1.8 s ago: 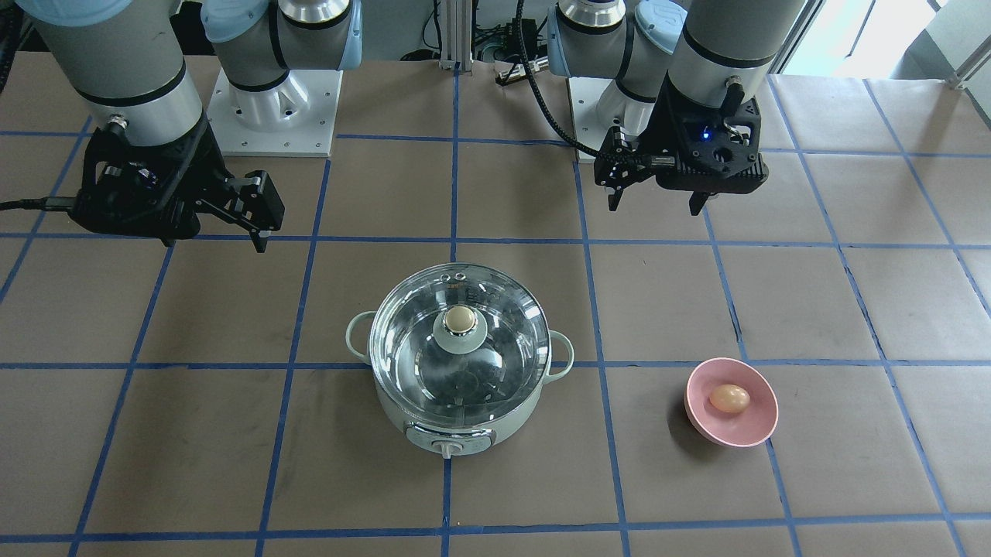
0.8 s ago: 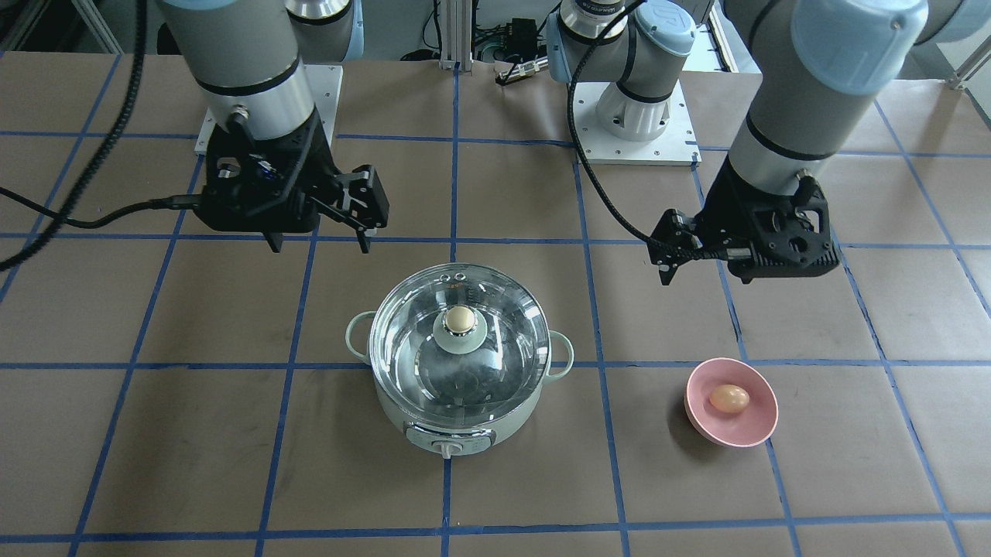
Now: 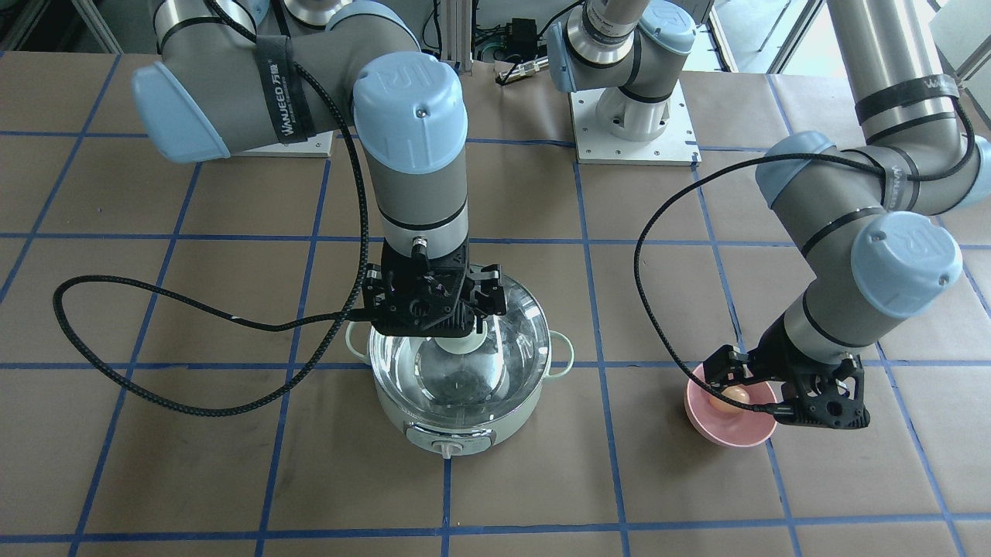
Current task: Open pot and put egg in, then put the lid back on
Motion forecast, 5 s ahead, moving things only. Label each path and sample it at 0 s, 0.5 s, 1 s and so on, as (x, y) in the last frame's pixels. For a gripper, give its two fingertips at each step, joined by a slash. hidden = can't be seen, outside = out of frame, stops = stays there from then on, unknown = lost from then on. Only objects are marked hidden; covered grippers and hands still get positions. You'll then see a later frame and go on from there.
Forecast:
glass pot lid with knob: (460, 342) (460, 342) (460, 342) (460, 342) (460, 342) (435, 330) (400, 313) (341, 286) (254, 250) (247, 247) (246, 246)
brown egg: (729, 399) (729, 399) (729, 399) hidden hidden hidden hidden hidden (743, 382) (630, 348) (527, 325)
robot's left gripper: (781, 393)/(715, 389) (780, 408)/(719, 405) (766, 394)/(709, 392) (757, 397)/(701, 395) (753, 401)/(699, 399) (747, 402)/(702, 400) (742, 401)/(702, 399) (744, 401)/(706, 400) (760, 384)/(719, 384) (668, 354)/(622, 354) (530, 323)/(484, 326)
robot's right gripper: (473, 332)/(400, 330) (479, 329)/(411, 328) (482, 329)/(415, 328) (478, 330)/(423, 329) (474, 330)/(439, 330) (477, 326)/(441, 327) (454, 301)/(415, 302) (340, 256)/(296, 257) (268, 220)/(221, 222) stops

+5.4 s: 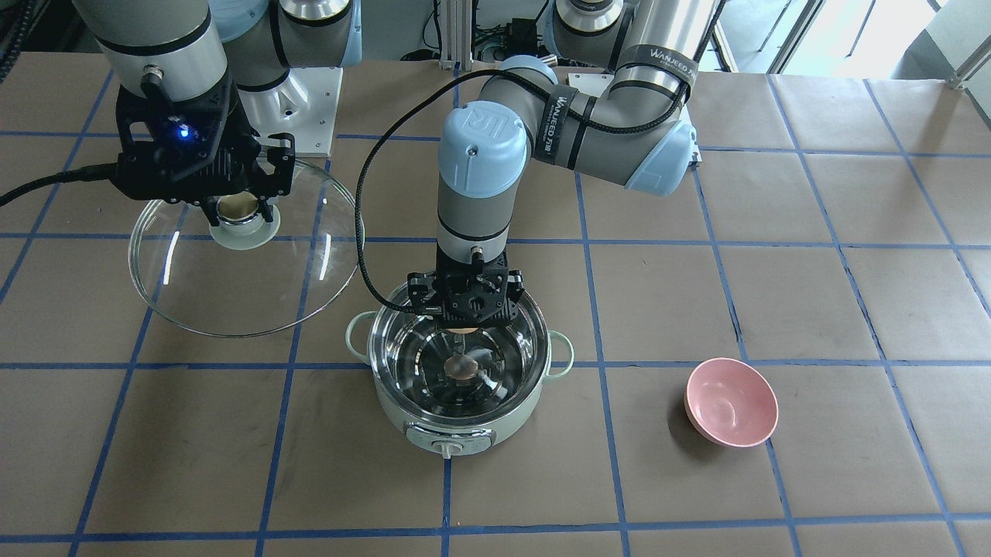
glass pot lid with knob: (246, 246) (240, 247) (234, 248) (228, 249) (277, 266) (328, 282) (376, 299) (414, 314) (451, 329) (462, 335) (461, 337)
robot's left gripper: (483, 324)/(440, 326) (477, 343)/(436, 345) (485, 342)/(430, 345) (490, 318)/(427, 320) (541, 230)/(472, 234) (644, 183)/(572, 188) (717, 197)/(643, 198) stops
robot's right gripper: (265, 219)/(218, 222) (265, 219)/(219, 222) (261, 220)/(214, 223) (245, 222)/(197, 225) (249, 221)/(202, 224) (310, 237)/(264, 239) (406, 275)/(365, 277) (462, 299)/(423, 301) (476, 313)/(438, 314) stops

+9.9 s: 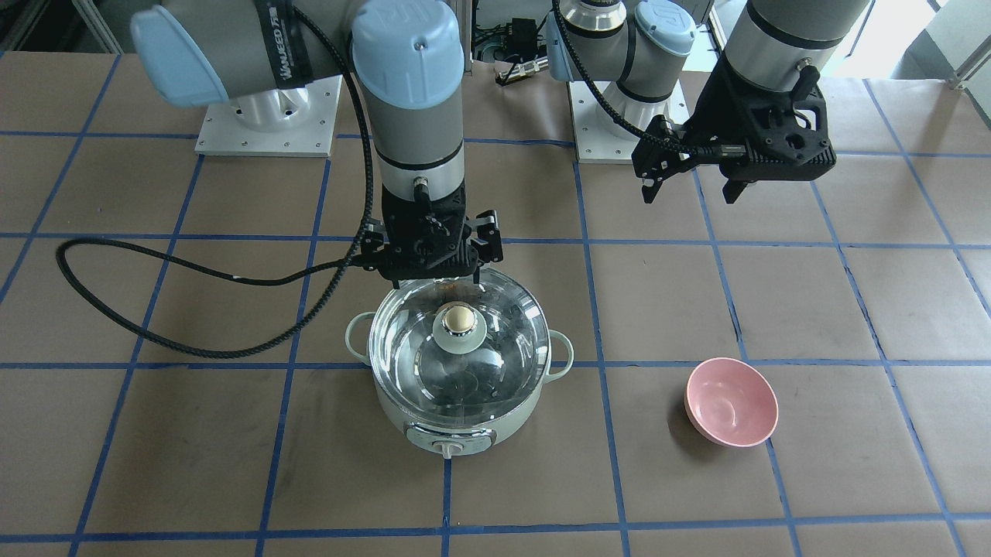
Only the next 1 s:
robot's right gripper: (470, 285)/(398, 289) (342, 272)/(262, 263) (261, 262)/(175, 253)

